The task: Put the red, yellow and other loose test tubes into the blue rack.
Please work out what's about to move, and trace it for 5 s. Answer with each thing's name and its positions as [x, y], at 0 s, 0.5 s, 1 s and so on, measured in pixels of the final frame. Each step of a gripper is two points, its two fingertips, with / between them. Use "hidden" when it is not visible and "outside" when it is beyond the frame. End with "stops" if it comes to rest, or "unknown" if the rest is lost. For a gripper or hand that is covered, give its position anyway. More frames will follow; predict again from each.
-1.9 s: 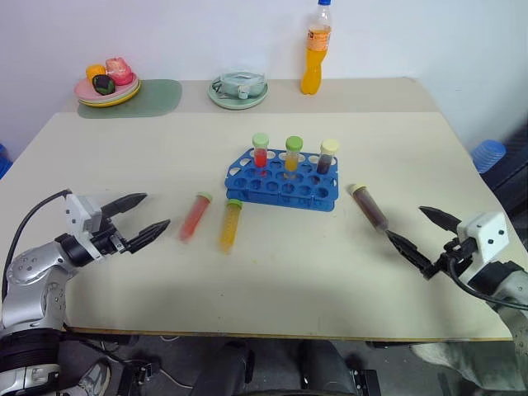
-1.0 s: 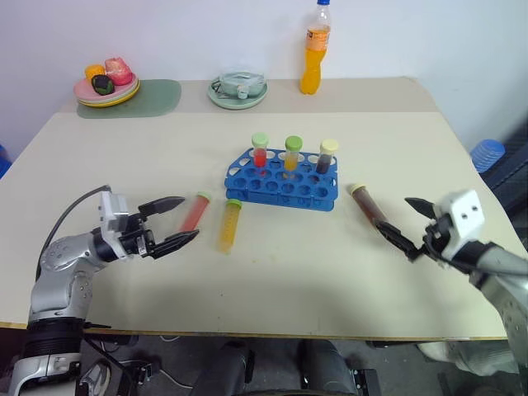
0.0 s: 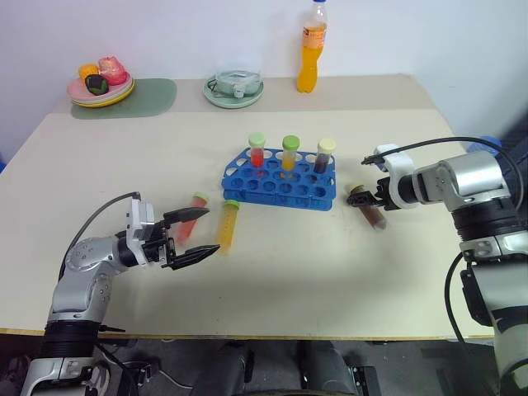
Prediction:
dark brown test tube with cream cap: [369, 207] [356, 215] [343, 222] [317, 196] [316, 175] [317, 167] [322, 167] [325, 169] [321, 175] [320, 179] [323, 180]
left gripper: [210, 210]/[220, 246] [209, 213]/[220, 248] [208, 216]/[220, 251] [209, 213]/[220, 248] [209, 210]/[221, 244] [208, 207]/[220, 240] [207, 205]/[220, 237] [208, 205]/[220, 237] [208, 204]/[221, 237] [210, 197]/[223, 225] [216, 180]/[226, 197]
right gripper: [346, 200]/[352, 191] [337, 213]/[344, 200] [328, 226]/[335, 208] [304, 196]/[318, 183] [304, 168]/[322, 162] [305, 158]/[327, 155] [311, 159]/[332, 156] [315, 161]/[336, 159] [310, 168]/[331, 165] [312, 178]/[333, 171] [322, 196]/[345, 179]

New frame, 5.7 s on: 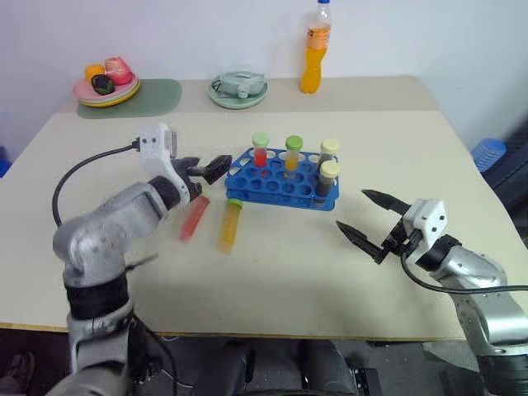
yellow test tube with green cap: [229, 226] [229, 226] [229, 226] [229, 226] [226, 226] [239, 177] [253, 140] [271, 151] [288, 162] [299, 172] [298, 175]
left gripper: [224, 157]/[232, 158] [235, 179]/[243, 185] [242, 197]/[251, 205] [233, 202]/[245, 211] [223, 207]/[233, 215] [236, 160]/[250, 171] [249, 125]/[267, 137] [266, 137]/[284, 148] [283, 148]/[300, 158] [288, 157]/[304, 165] [262, 147]/[275, 153]
right gripper: [336, 221]/[361, 191] [336, 233]/[358, 198] [335, 248]/[354, 209] [337, 248]/[355, 208] [335, 244]/[354, 205] [337, 240]/[356, 203] [339, 237]/[360, 201] [345, 237]/[367, 201] [350, 237]/[374, 202] [353, 238]/[379, 203] [352, 239]/[377, 206]

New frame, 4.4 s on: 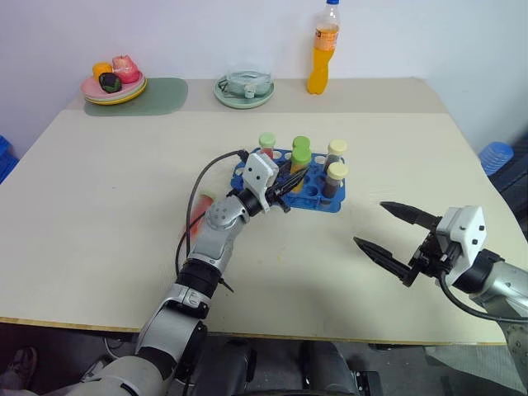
red test tube with pale green cap: [194, 217] [194, 217] [194, 217] [194, 217] [194, 217] [194, 217] [198, 211] [201, 205] [241, 133] [256, 161] [261, 166]
left gripper: [293, 158]/[309, 167] [267, 149]/[280, 155] [242, 140]/[252, 143] [221, 142]/[228, 146] [209, 173]/[218, 179] [200, 200]/[211, 209] [203, 197]/[212, 204] [206, 194]/[214, 200] [233, 122]/[252, 130] [250, 150]/[266, 159] [254, 157]/[271, 163]
right gripper: [353, 238]/[380, 203] [352, 239]/[377, 205] [351, 241]/[375, 208] [347, 240]/[370, 208] [346, 246]/[370, 214] [346, 251]/[370, 219] [343, 252]/[364, 217] [340, 254]/[359, 216] [341, 232]/[365, 198] [345, 235]/[371, 204] [345, 233]/[371, 203]

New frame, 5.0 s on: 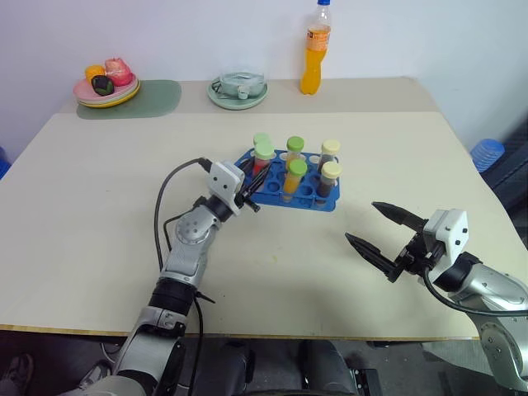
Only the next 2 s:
red test tube with pale green cap: [261, 166] [262, 164] [259, 165] [257, 173] [253, 176]
left gripper: [254, 157]/[271, 163] [256, 155]/[273, 162] [252, 154]/[270, 161] [250, 162]/[271, 175] [239, 160]/[268, 182]

